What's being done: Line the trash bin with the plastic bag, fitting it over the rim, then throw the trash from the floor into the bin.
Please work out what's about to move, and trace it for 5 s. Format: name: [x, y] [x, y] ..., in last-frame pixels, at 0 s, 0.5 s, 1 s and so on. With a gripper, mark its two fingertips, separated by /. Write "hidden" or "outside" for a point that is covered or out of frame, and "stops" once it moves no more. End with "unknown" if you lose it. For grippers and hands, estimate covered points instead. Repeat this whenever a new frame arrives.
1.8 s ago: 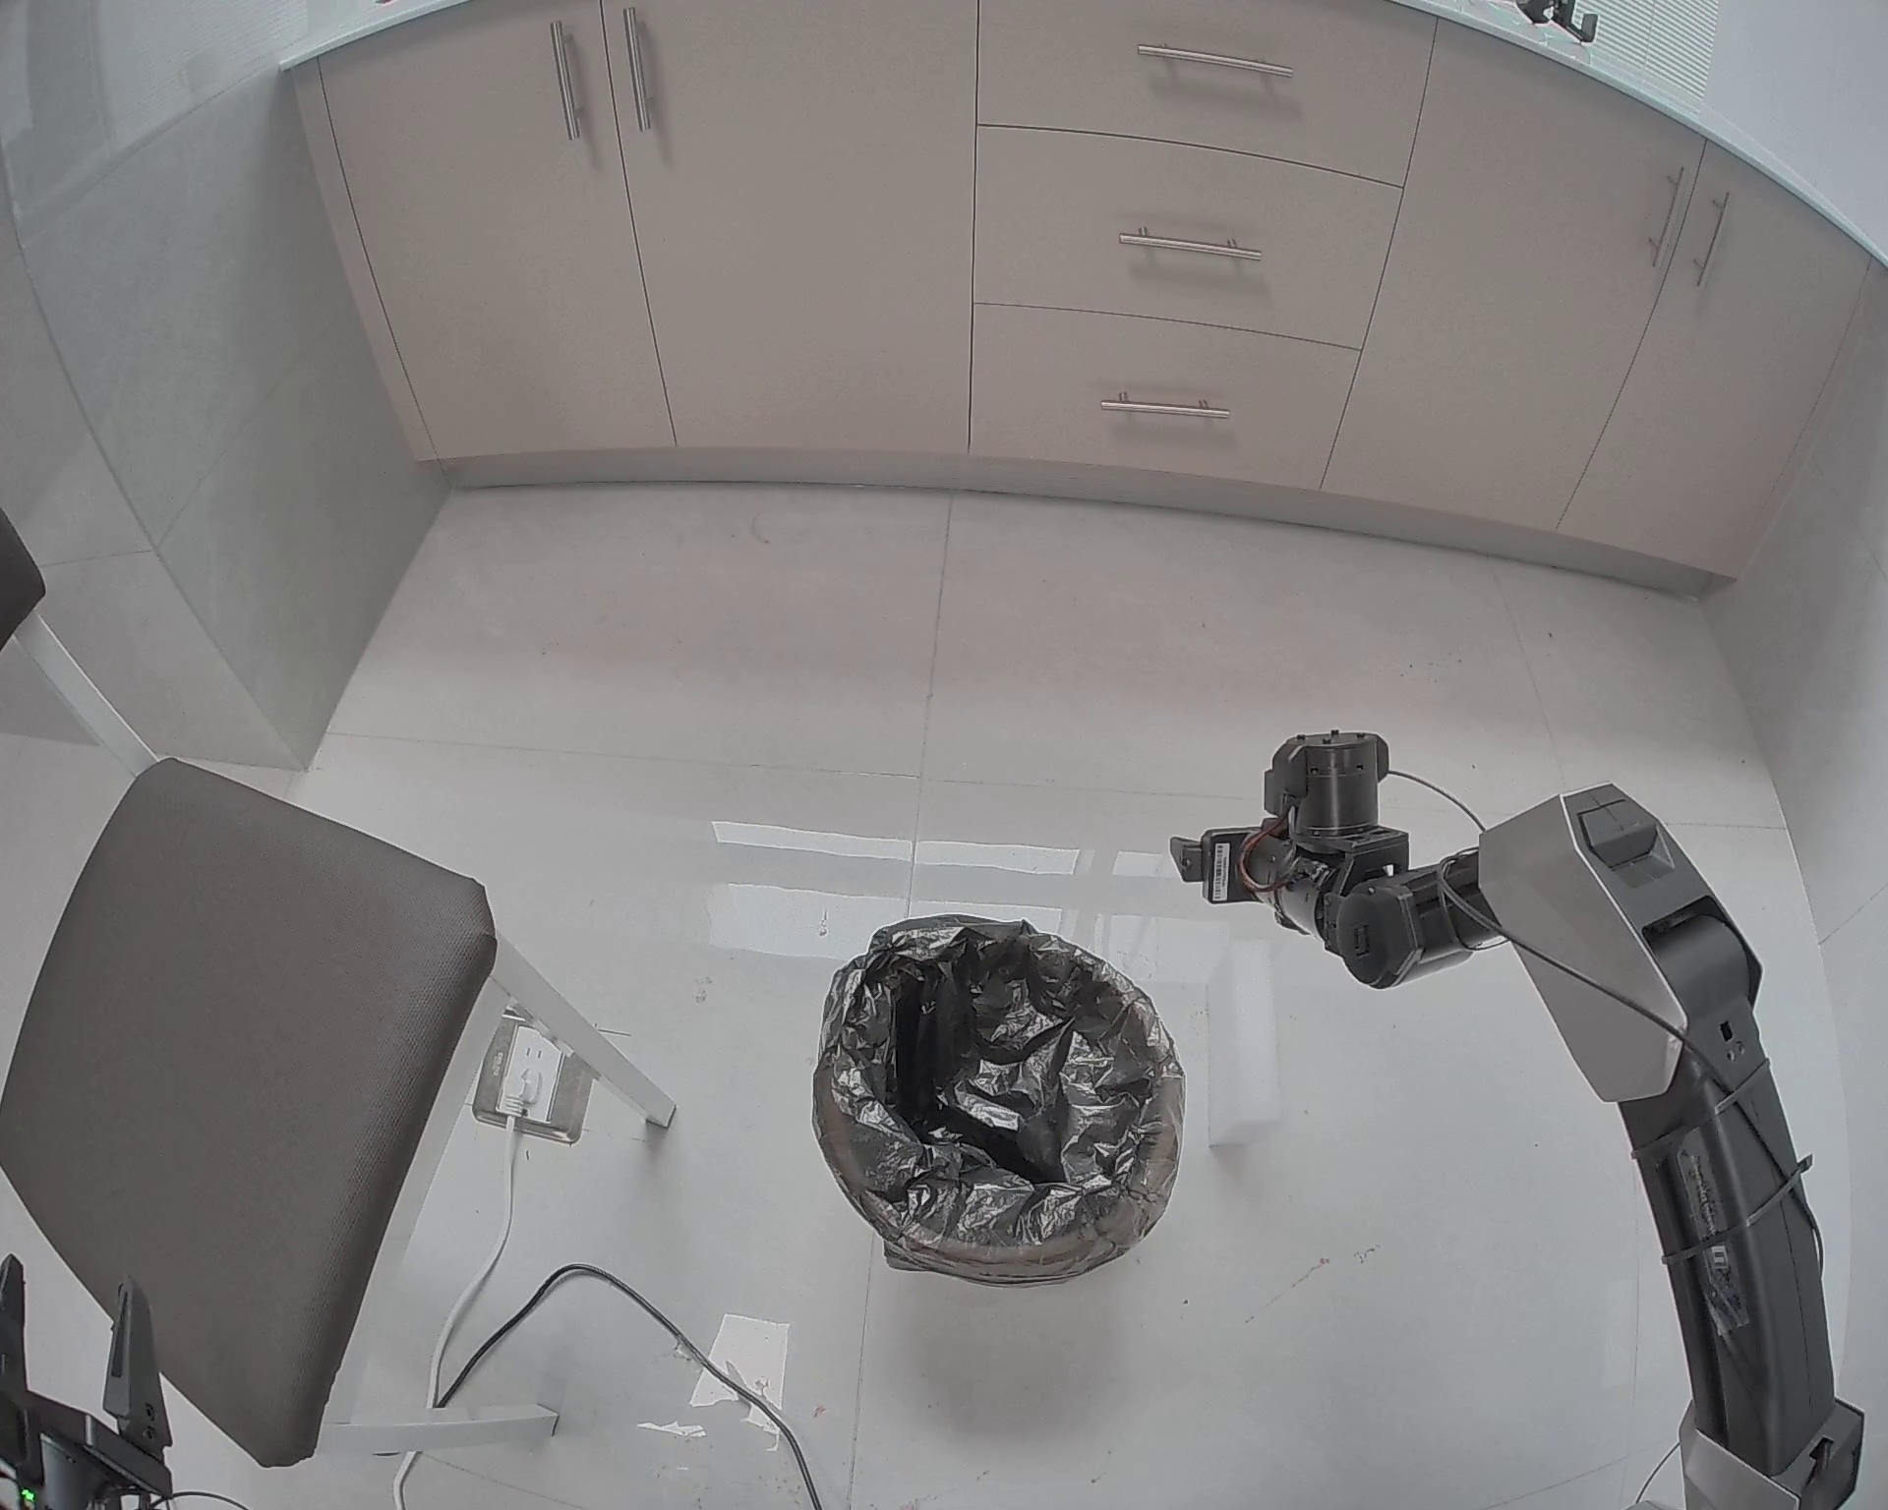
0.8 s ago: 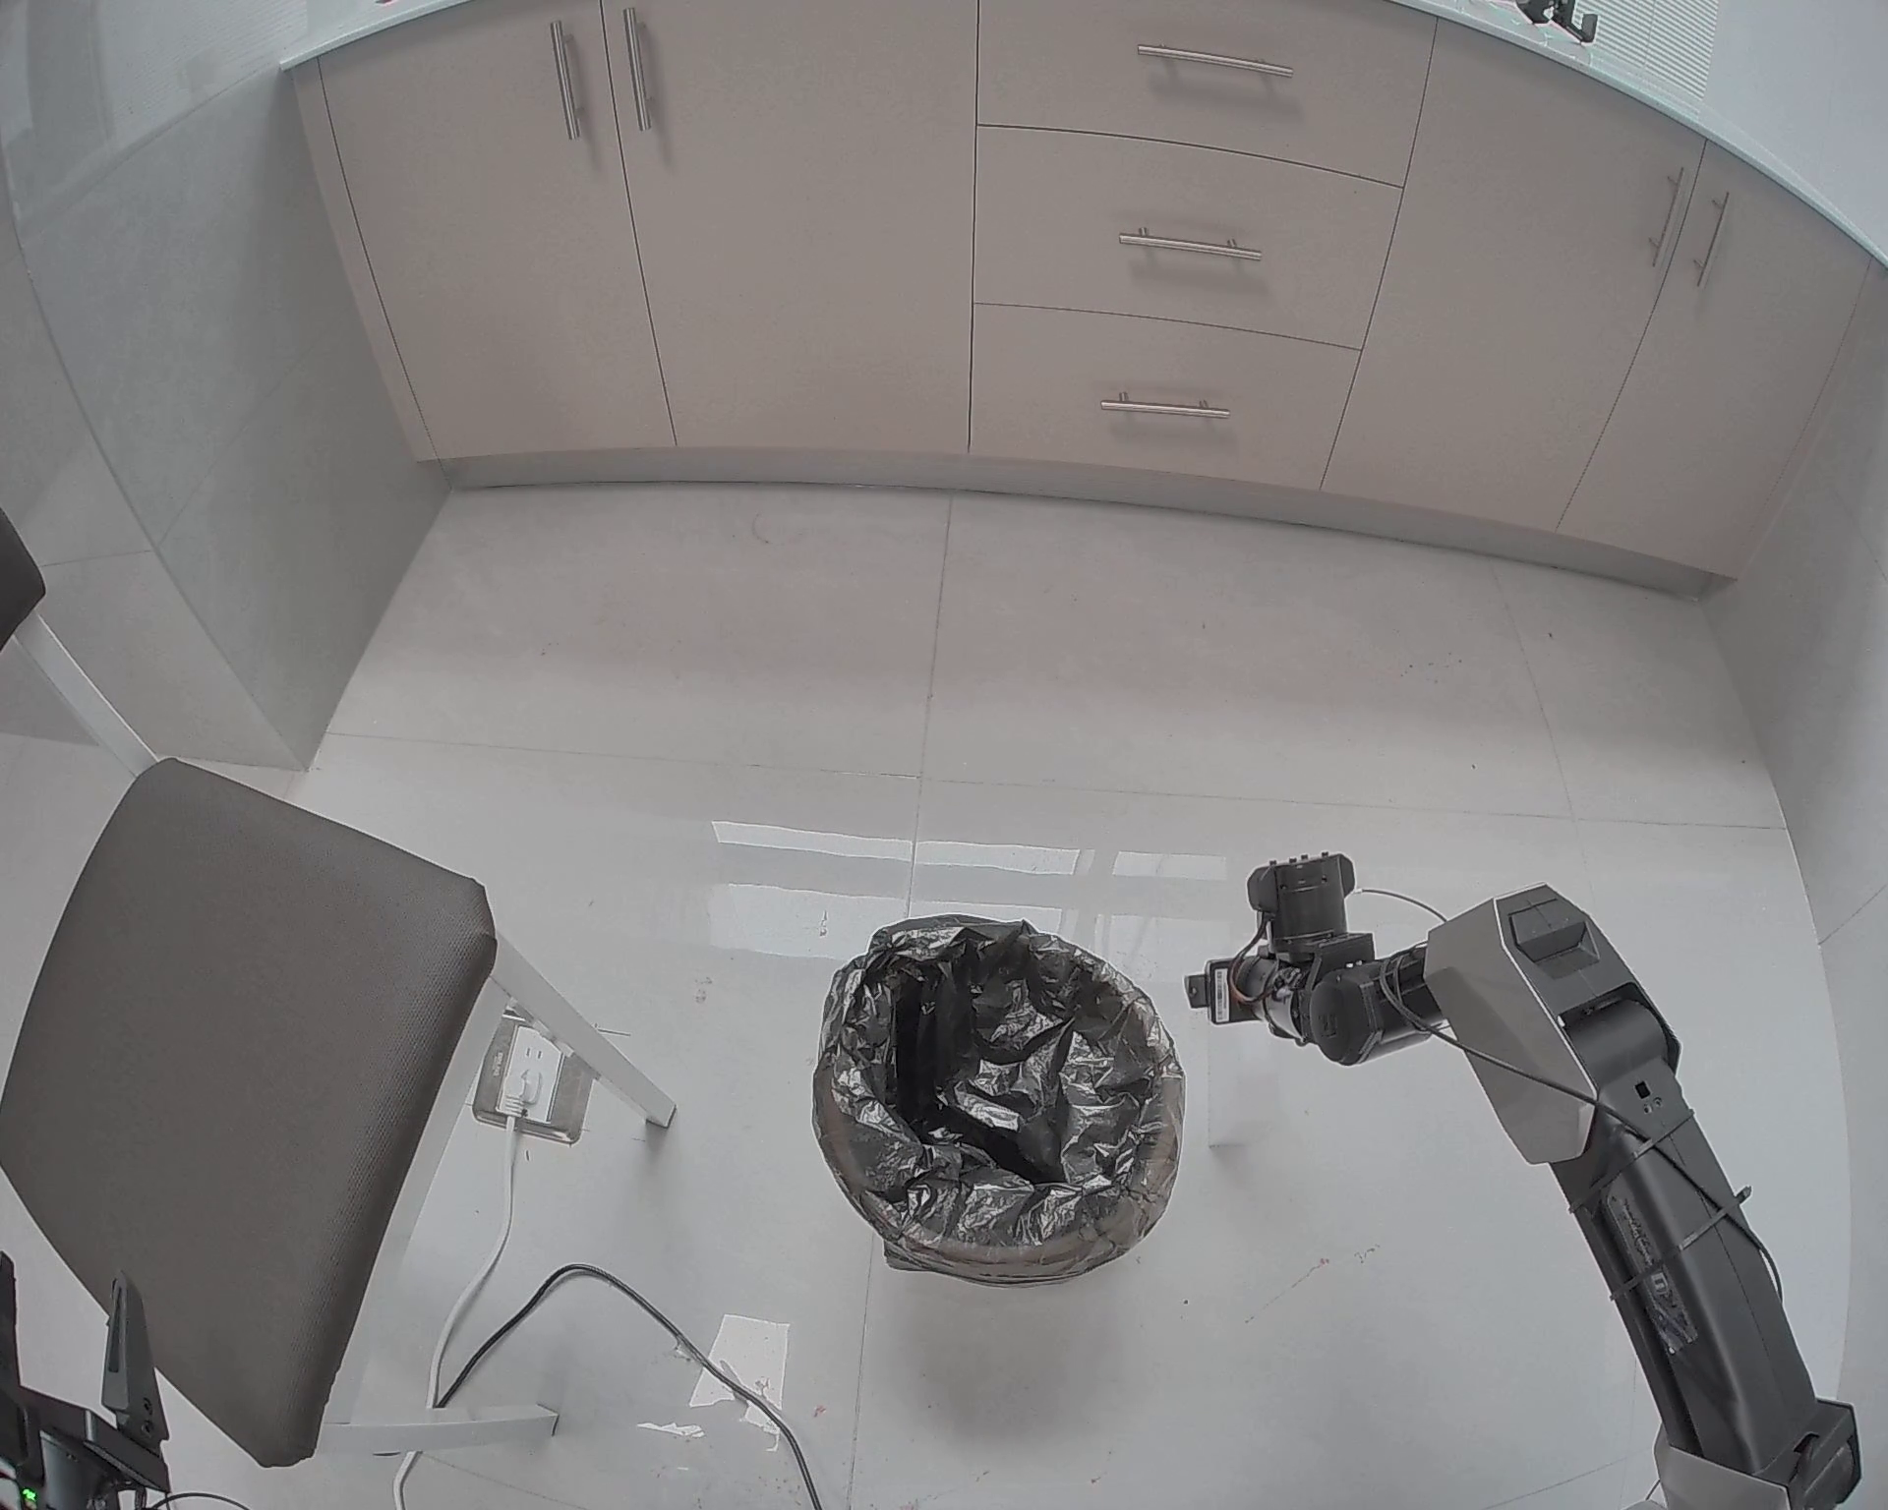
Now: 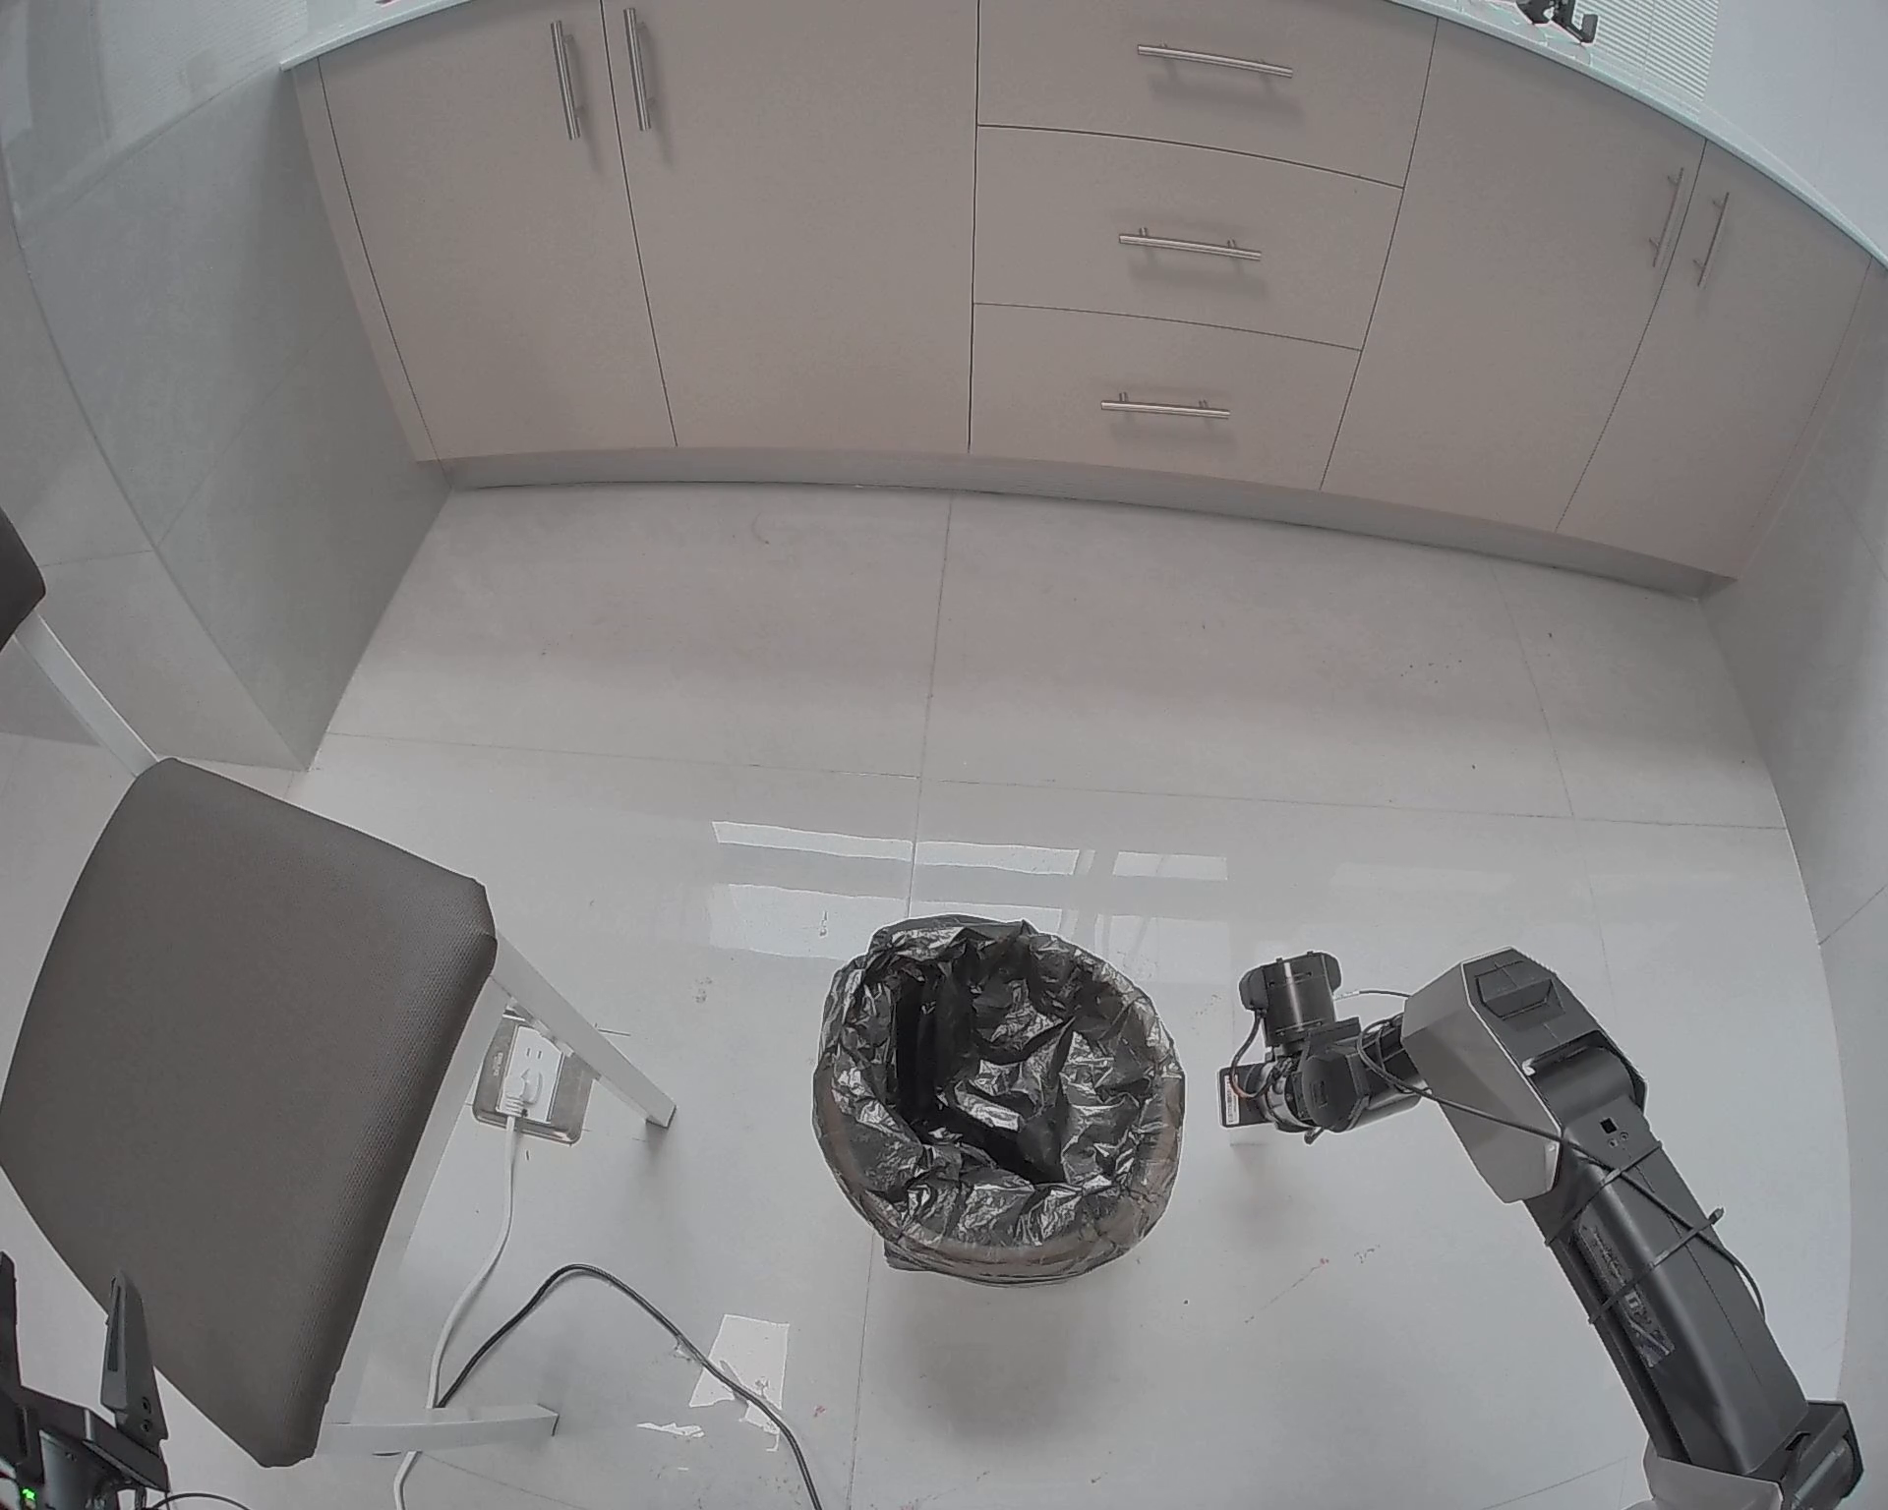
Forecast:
white foam block: [1242, 1056] [1242, 1024] [1282, 871] [1221, 811] [1139, 923] [1074, 1059] [1074, 1147] [1047, 1127] [1038, 1123] stops
robot's left gripper: [12, 1266]/[127, 1282] [14, 1268]/[124, 1279] [38, 1266]/[155, 1295] [67, 1268]/[192, 1320] [60, 1270]/[175, 1306] stops
robot's right gripper: [1259, 1092]/[1282, 1088] [1246, 1079]/[1281, 1074] [1269, 927]/[1306, 924] [1231, 868]/[1275, 857] [1092, 951]/[1147, 928] [1037, 1110]/[1089, 1077] [1068, 1208]/[1111, 1177] [1047, 1159]/[1092, 1131] [1029, 1134]/[1075, 1109] [980, 1149]/[1115, 1078] [1015, 1058]/[1061, 1036]

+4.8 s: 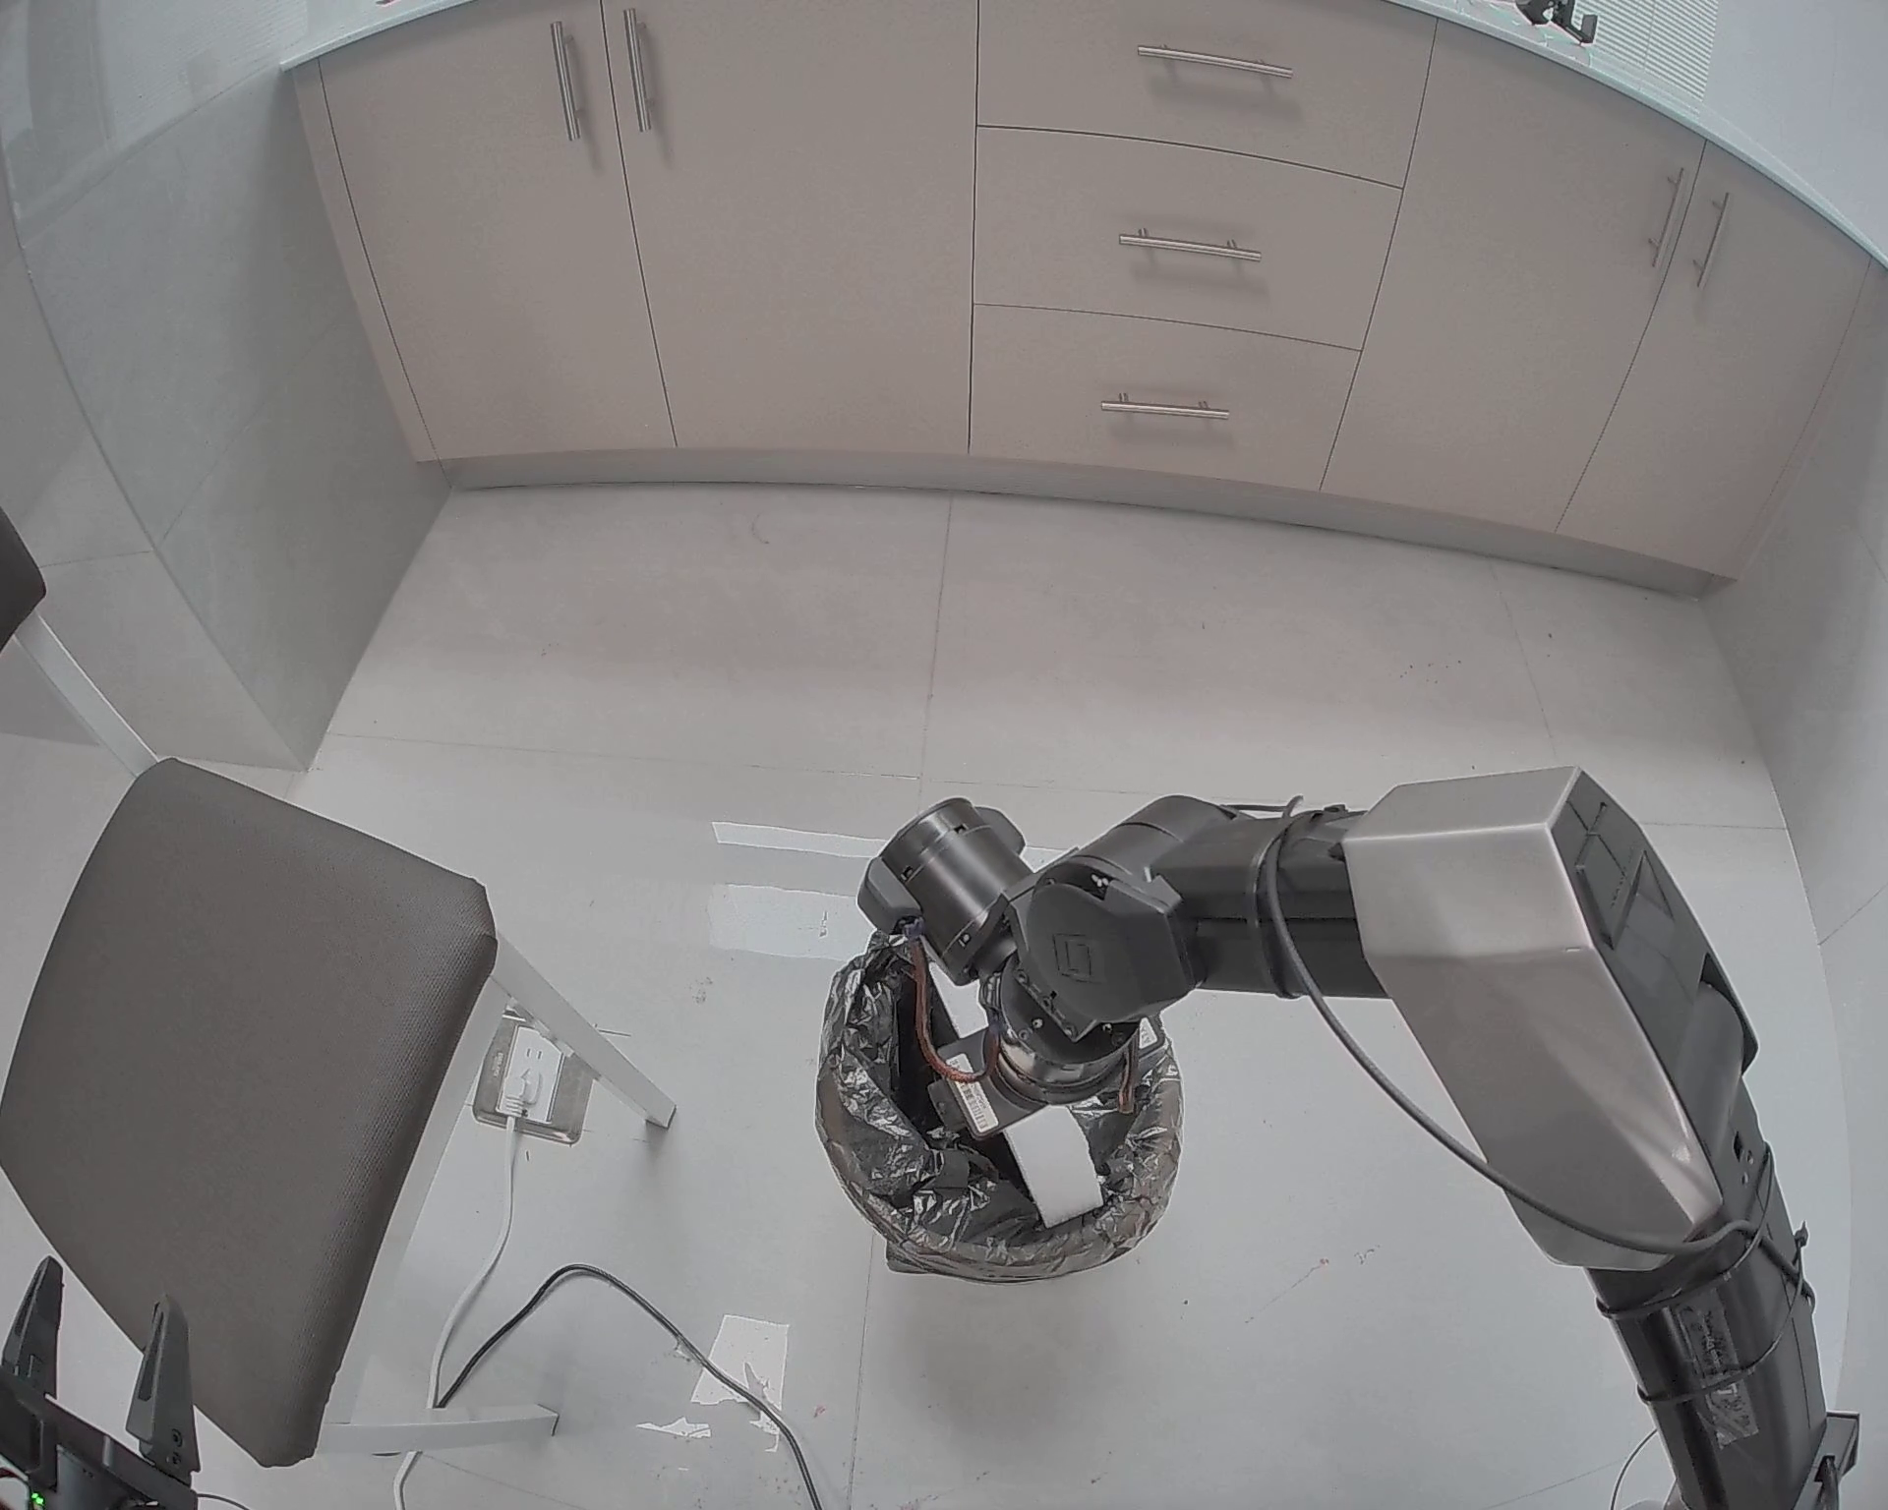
trash bin with black liner: [997, 1100] [997, 1100] [997, 1100] [1008, 1106] [1025, 1117] stops
robot's left gripper: [60, 1271]/[173, 1304] [60, 1271]/[173, 1304] [58, 1270]/[170, 1302] [58, 1270]/[170, 1302] [58, 1270]/[171, 1303] [58, 1270]/[171, 1303] [58, 1270]/[171, 1303] [57, 1270]/[170, 1302] [57, 1270]/[170, 1302] [65, 1267]/[190, 1318] [86, 1268]/[224, 1343]
robot's right gripper: [975, 1107]/[1111, 1038] [1034, 1044]/[1041, 1041] [1010, 1042]/[1016, 1040] [1003, 1070]/[1009, 1067] [989, 1111]/[995, 1109] [991, 1069]/[997, 1067] [1029, 1089]/[1035, 1086] [1027, 1119]/[1032, 1116] [1032, 1153]/[1038, 1150] [1027, 1160]/[1032, 1157] [1022, 1124]/[1027, 1121]

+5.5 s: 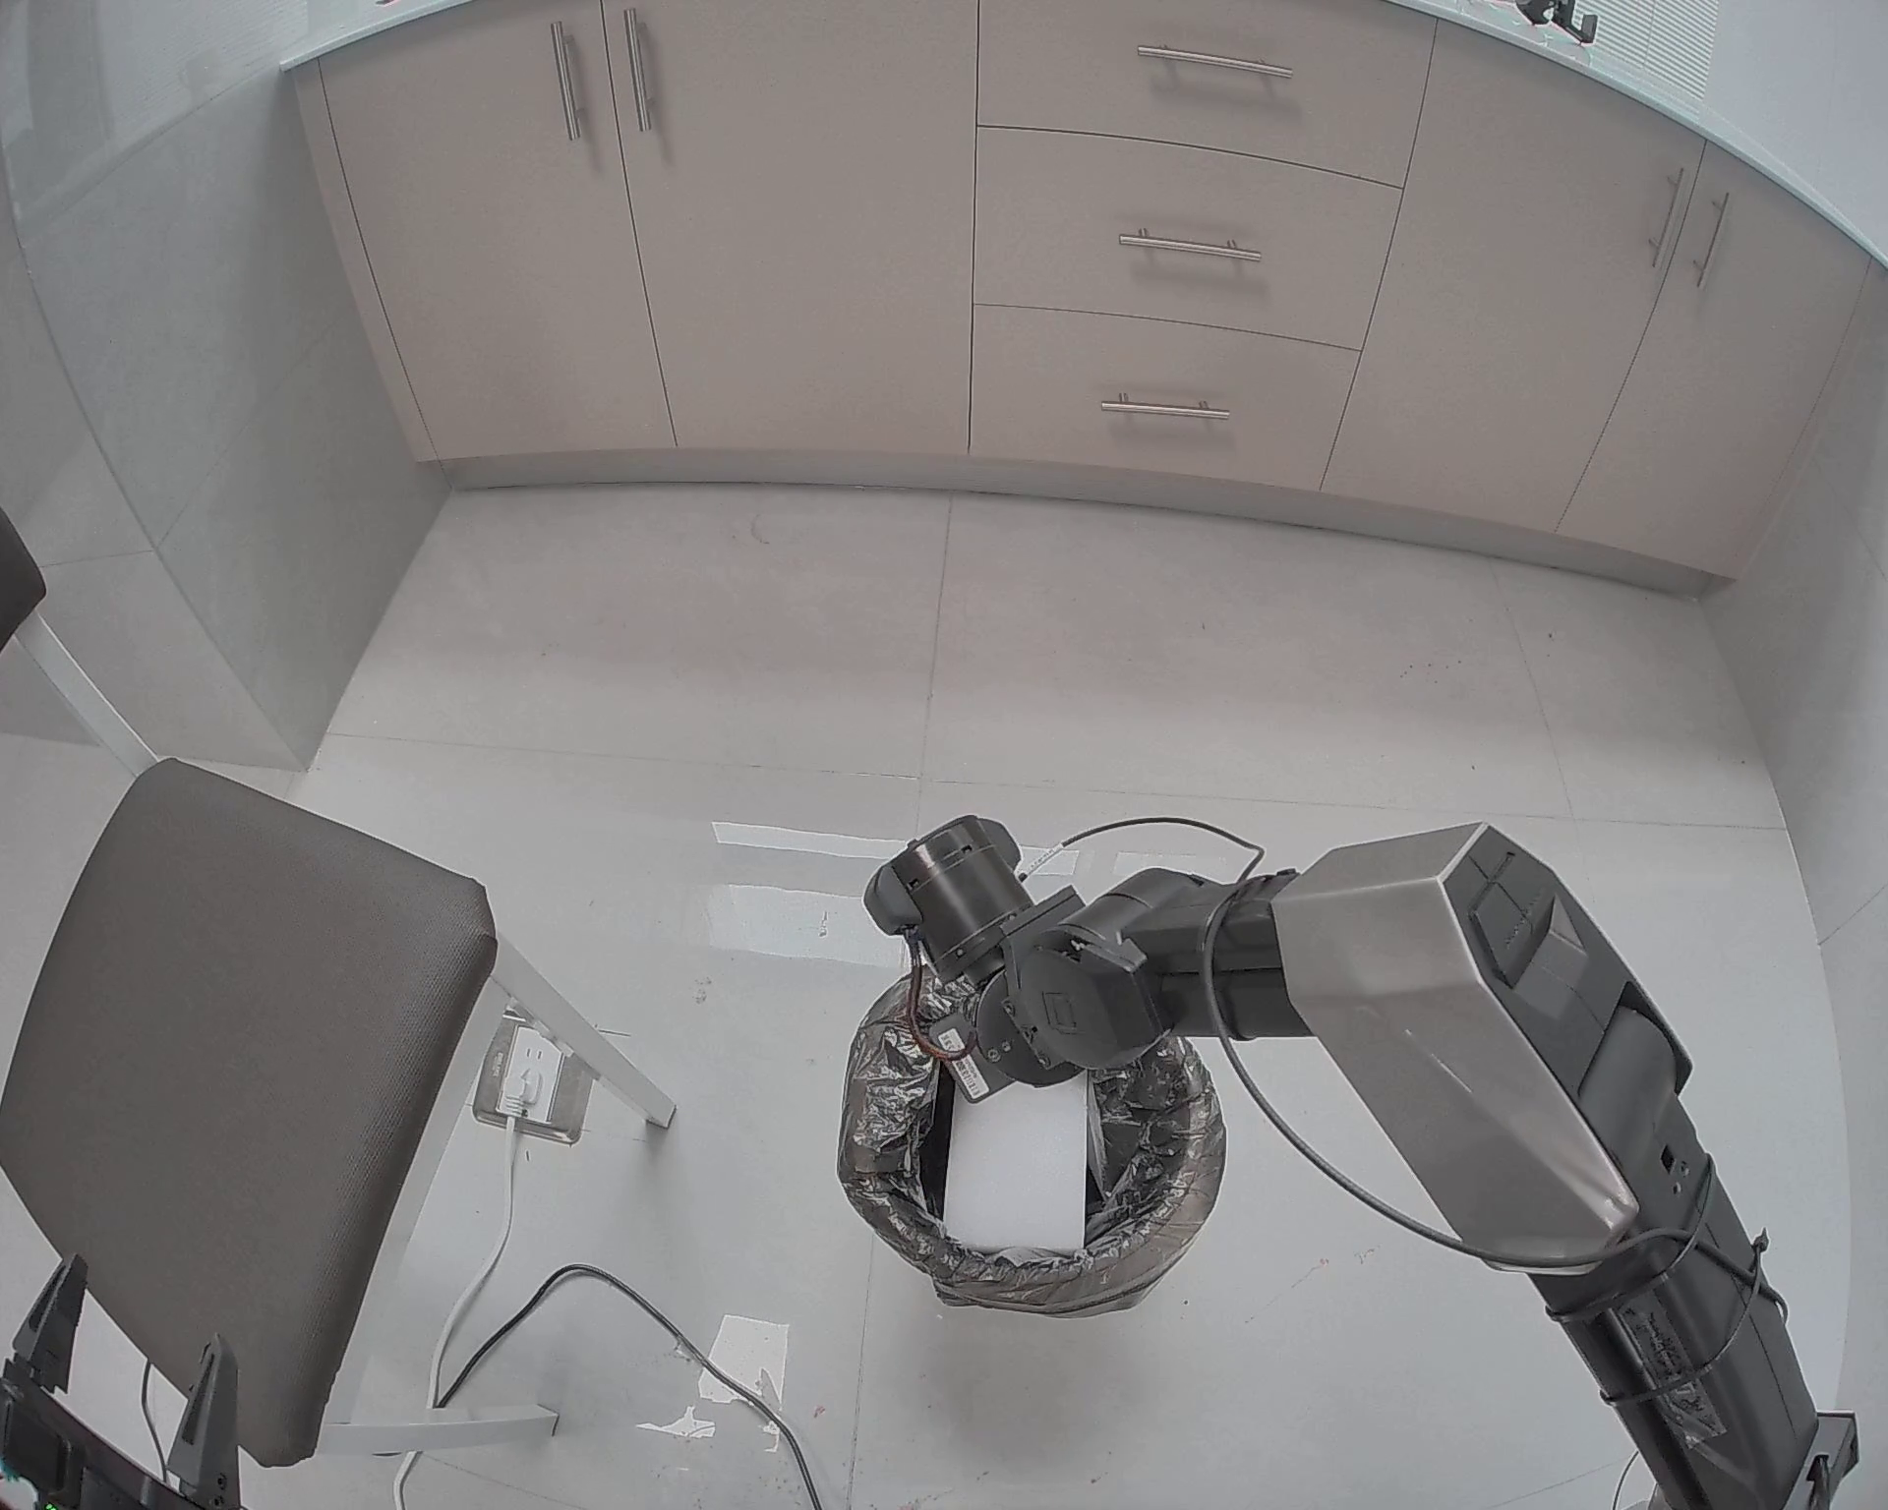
robot's right gripper: [1030, 1016]/[1036, 1013] [1001, 1094]/[1006, 1091] [1037, 1145]/[1041, 1142] [1036, 1081]/[1041, 1077] [1251, 851]/[1257, 845] [1804, 617]/[1809, 611] outside outside outside outside [1864, 1210]/[1868, 1208]

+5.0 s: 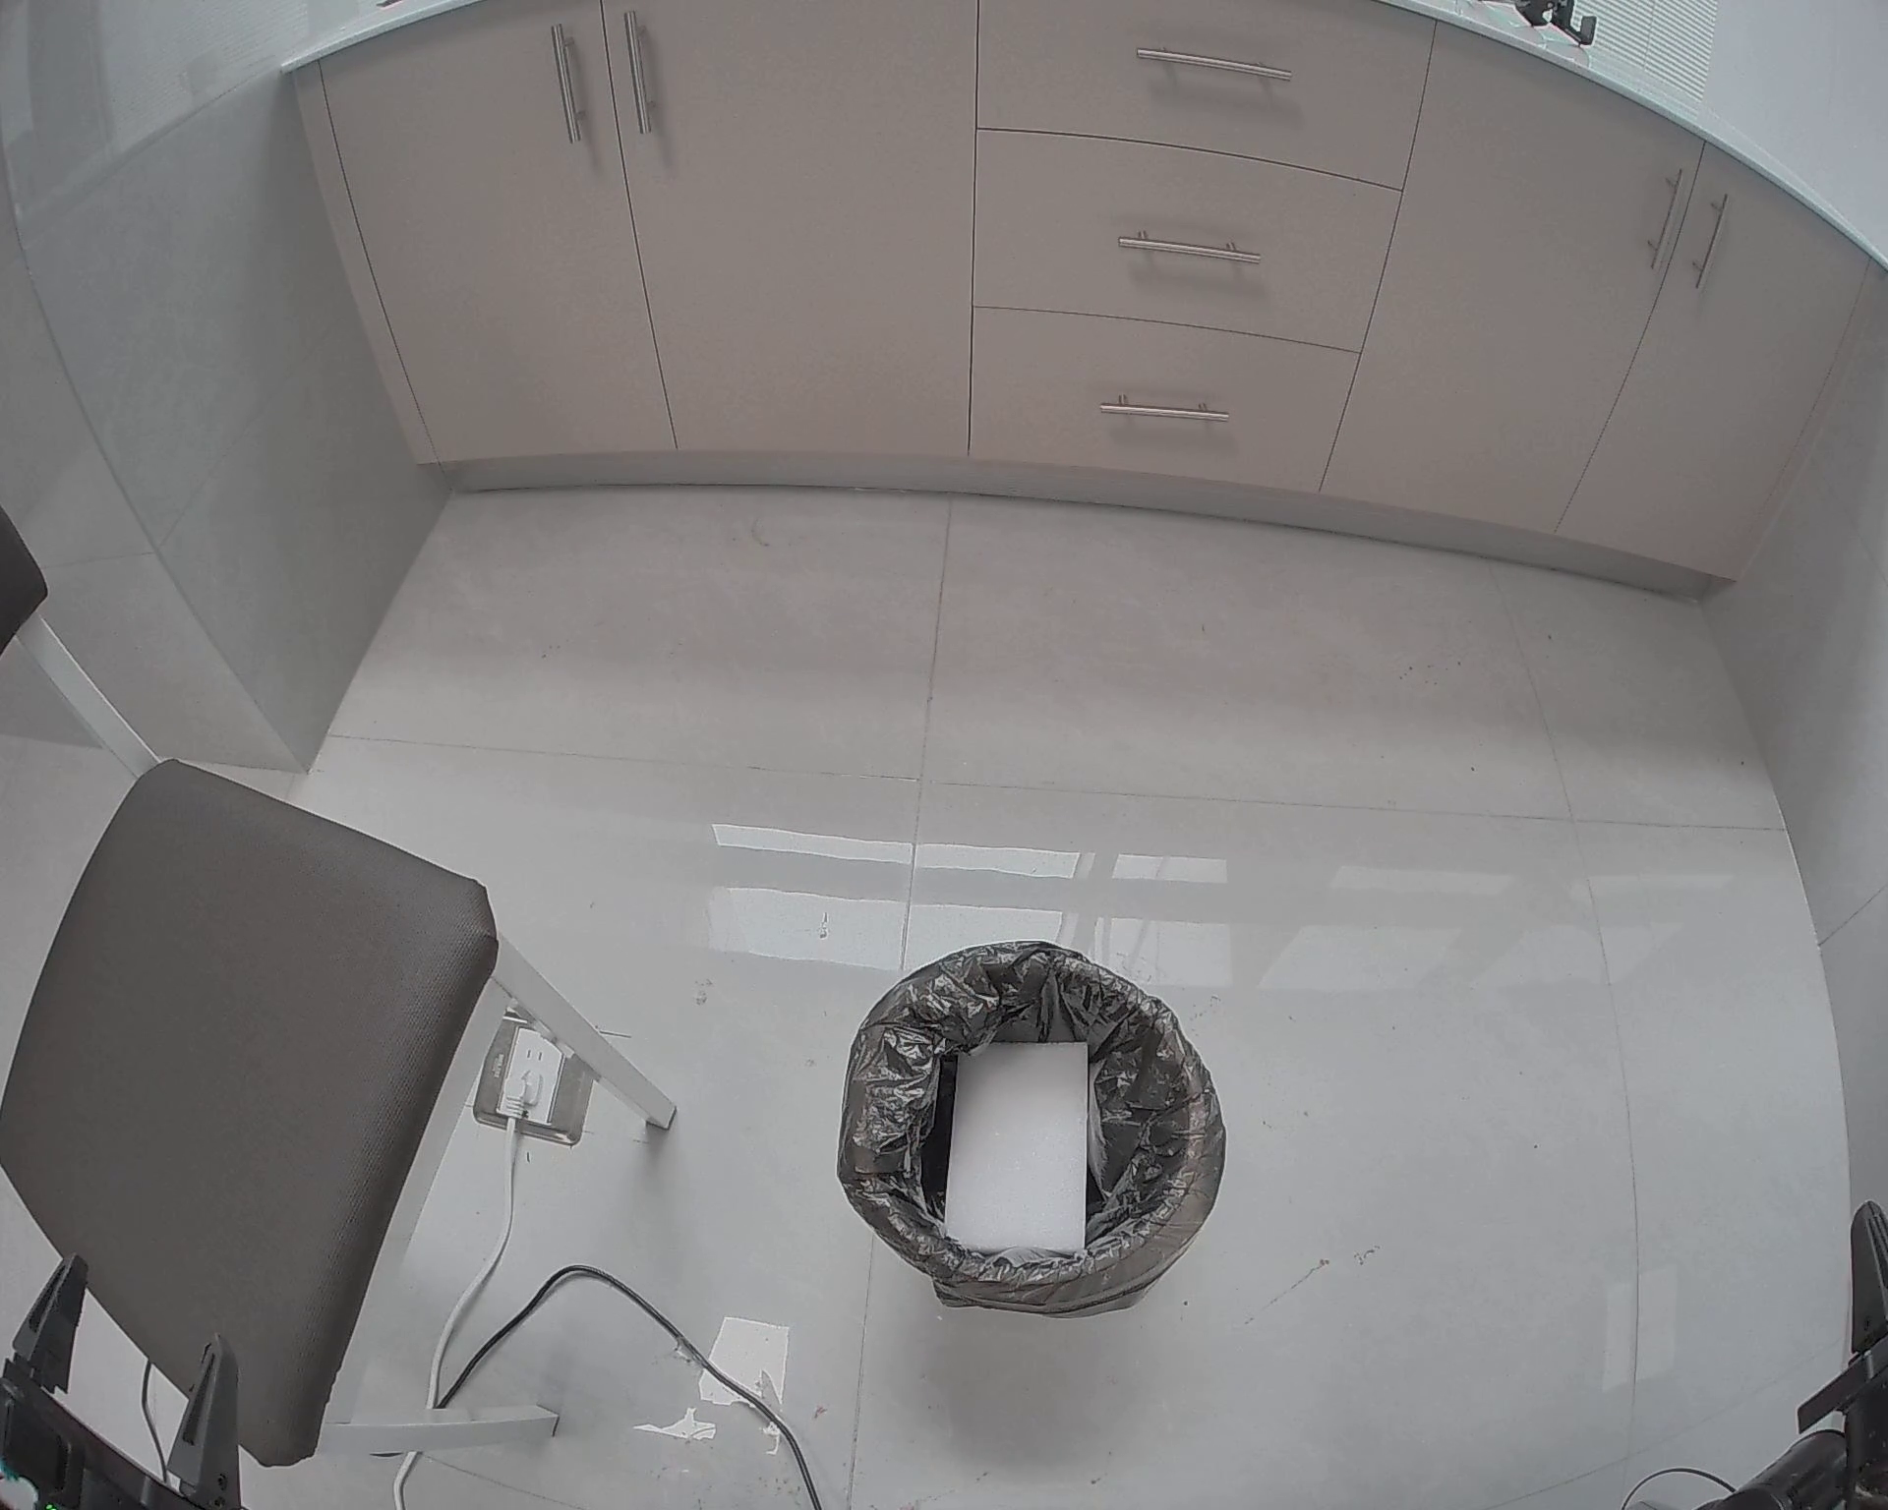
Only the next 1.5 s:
robot's right gripper: [1864, 1210]/[1868, 1208] [1825, 1239]/[1829, 1236] [1810, 1256]/[1815, 1253] [1811, 1256]/[1815, 1253]

